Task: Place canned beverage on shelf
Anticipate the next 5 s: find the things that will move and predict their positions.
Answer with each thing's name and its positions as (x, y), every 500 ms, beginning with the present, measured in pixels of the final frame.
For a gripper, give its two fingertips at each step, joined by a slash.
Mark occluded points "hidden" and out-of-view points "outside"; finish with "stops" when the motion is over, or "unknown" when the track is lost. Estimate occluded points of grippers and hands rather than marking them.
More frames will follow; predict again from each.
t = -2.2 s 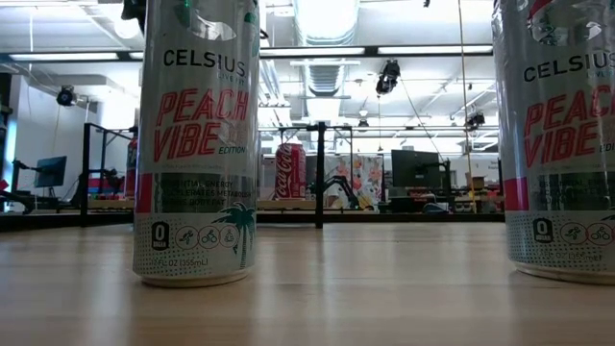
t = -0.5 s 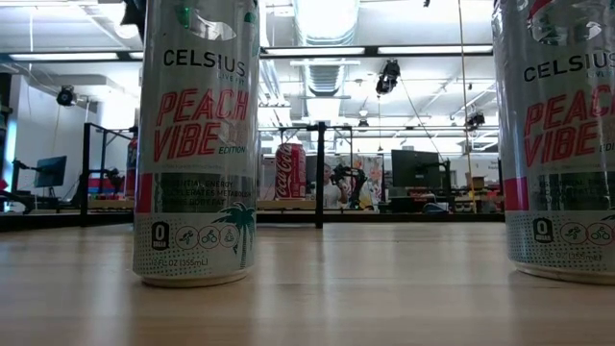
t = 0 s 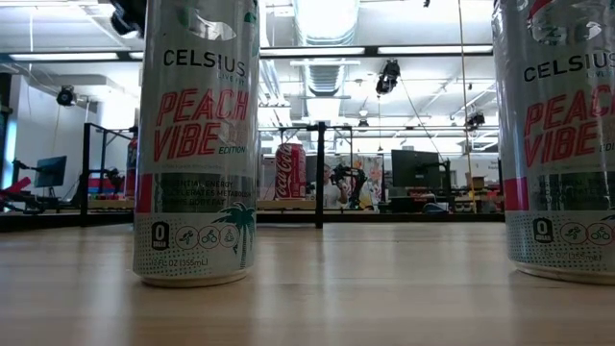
robot's left gripper: (198, 64)/(198, 64) (184, 66)/(184, 66) (176, 101)/(176, 101) (194, 137)/(194, 137) (191, 143)/(191, 143) (190, 139)/(190, 139) (211, 53)/(211, 53) outside outside outside outside
robot's right gripper: outside outside outside outside/(335, 10) outside/(335, 10) outside/(335, 10) outside outside outside outside outside/(287, 31)

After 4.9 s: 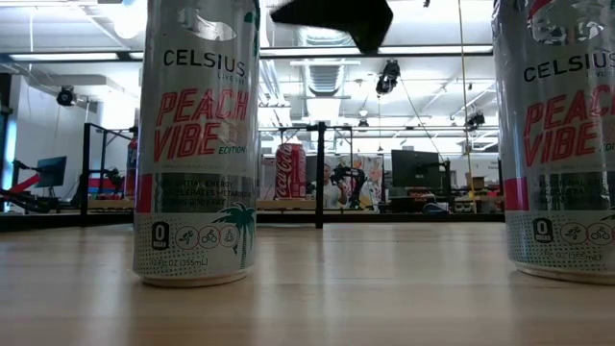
white Celsius Peach Vibe can: (198, 135) (198, 135) (198, 135) (199, 135) (201, 136) (209, 124) (219, 109) (229, 94) (232, 108) (234, 128) (235, 148)
robot's right gripper: outside/(279, 10) outside/(288, 40) (255, 10)/(265, 80) (220, 1)/(237, 69) (176, 58)/(199, 99) (192, 21)/(208, 57) (199, 45)/(215, 62) (217, 60)/(235, 74) (215, 79)/(233, 91) (220, 117)/(237, 122) (221, 133)/(236, 135)

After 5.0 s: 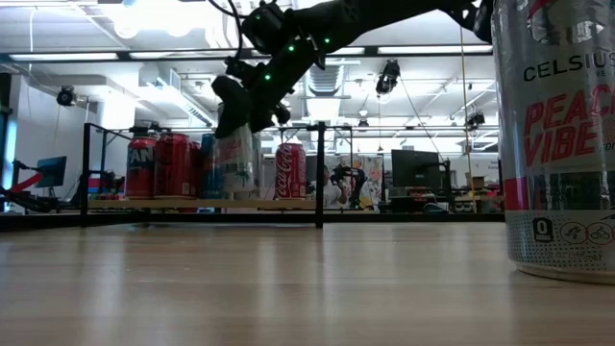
robot's right gripper: (221, 133)/(236, 135) (226, 141)/(243, 145) (224, 144)/(243, 149) (222, 140)/(245, 146) (220, 99)/(244, 108) (208, 69)/(228, 81) (246, 134)/(247, 134) (244, 132)/(244, 132) (249, 134)/(249, 134) (233, 127)/(233, 127) (238, 131)/(238, 131)

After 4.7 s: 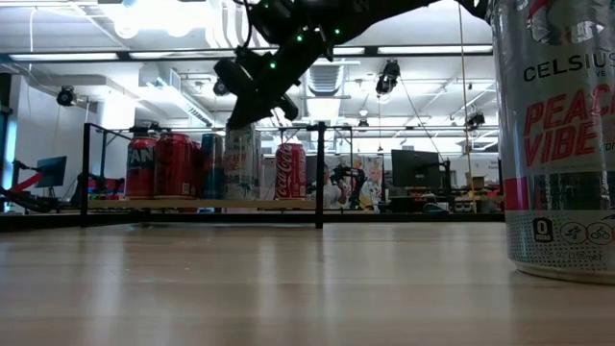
robot's right gripper: (232, 126)/(232, 126) (239, 130)/(239, 130) (242, 131)/(242, 131) (242, 131)/(242, 131) (241, 129)/(241, 129) (246, 82)/(246, 82) (280, 21)/(280, 21) outside outside (349, 1)/(349, 1) outside

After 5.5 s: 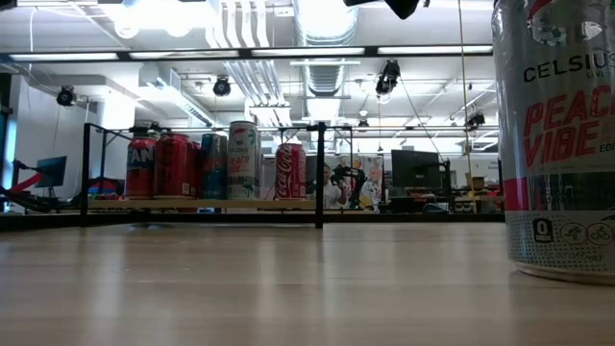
blue and silver Red Bull can: hidden hidden hidden hidden hidden (64, 81) (178, 58) (202, 99) (207, 130) (213, 152) (215, 154)
robot's left gripper: outside outside outside outside outside (77, 50)/(73, 34) (183, 34)/(186, 27) (203, 84)/(209, 80) (207, 116)/(212, 114) (215, 137)/(219, 137) (215, 139)/(222, 139)
robot's right gripper: outside (348, 0)/(348, 0) (348, 0)/(348, 0) outside outside (348, 0)/(348, 0) (349, 2)/(349, 2) (351, 4)/(351, 4) (354, 8)/(354, 8) stops

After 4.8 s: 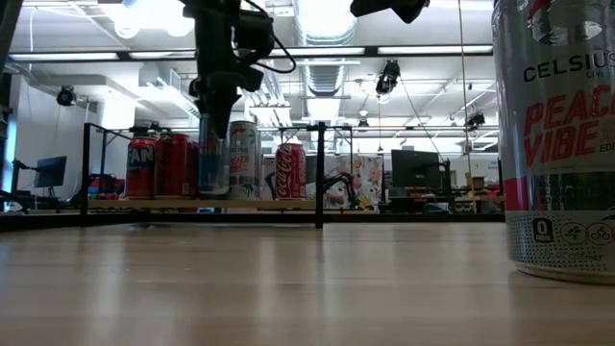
robot's left gripper: (214, 139)/(220, 139) (217, 140)/(223, 139) (218, 140)/(225, 139) (218, 140)/(225, 139) (218, 140)/(226, 139) (218, 137)/(225, 138) (215, 121)/(221, 121) (212, 71)/(219, 64) (216, 70)/(219, 67) (210, 85)/(210, 86) (211, 110)/(211, 110)
robot's right gripper: (357, 11)/(357, 11) (361, 15)/(361, 16) (361, 15)/(361, 15) (361, 16)/(361, 16) (364, 19)/(364, 19) (364, 19)/(364, 19) (363, 18)/(363, 19) (317, 26)/(317, 26) (275, 59)/(275, 59) (258, 79)/(258, 79) (240, 105)/(240, 105)

